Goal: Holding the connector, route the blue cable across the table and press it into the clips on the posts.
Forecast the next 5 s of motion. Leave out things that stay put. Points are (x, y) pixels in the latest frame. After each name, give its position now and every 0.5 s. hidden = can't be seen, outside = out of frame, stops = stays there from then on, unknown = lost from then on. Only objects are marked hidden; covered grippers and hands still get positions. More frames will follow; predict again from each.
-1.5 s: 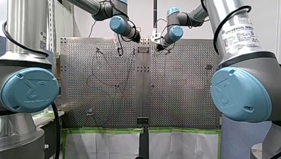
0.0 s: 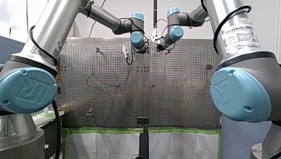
blue cable with connector: (113, 76) (113, 76) (113, 76) (113, 76) (114, 77) (114, 77) (115, 78) (117, 78) (118, 78) stops
robot's left gripper: (144, 49) (144, 52) (144, 53) (143, 53) (143, 56) (143, 63) (145, 79) (145, 87) (146, 87) (146, 88) (147, 84)
robot's right gripper: (158, 48) (158, 48) (158, 48) (158, 48) (158, 52) (159, 61) (161, 74) (163, 80) (165, 82) (168, 87) (169, 86)

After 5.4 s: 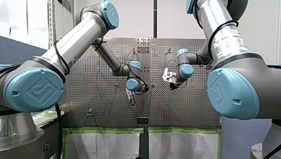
robot's left gripper: (147, 87) (145, 88) (147, 87) (146, 86) (154, 82) (162, 81) (164, 87) (165, 80) (166, 87) (168, 84) (166, 82)
robot's right gripper: (172, 87) (175, 85) (176, 85) (177, 85) (180, 81) (181, 80) (181, 76) (180, 77) (180, 77) (180, 77) (181, 74)

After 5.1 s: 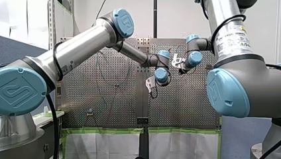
blue cable with connector: (124, 77) (125, 75) (127, 73) stops
robot's left gripper: (165, 81) (165, 68) (166, 53) (166, 54) (163, 52) (162, 57) (162, 60) (164, 58) (159, 49) (155, 40) (150, 34)
robot's right gripper: (181, 71) (181, 57) (183, 47) (183, 49) (182, 46) (185, 47) (185, 48) (184, 48) (184, 48) stops

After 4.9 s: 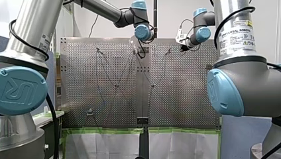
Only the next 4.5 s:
robot's left gripper: (150, 34) (149, 39) (149, 57) (145, 73) (137, 82) (133, 87) stops

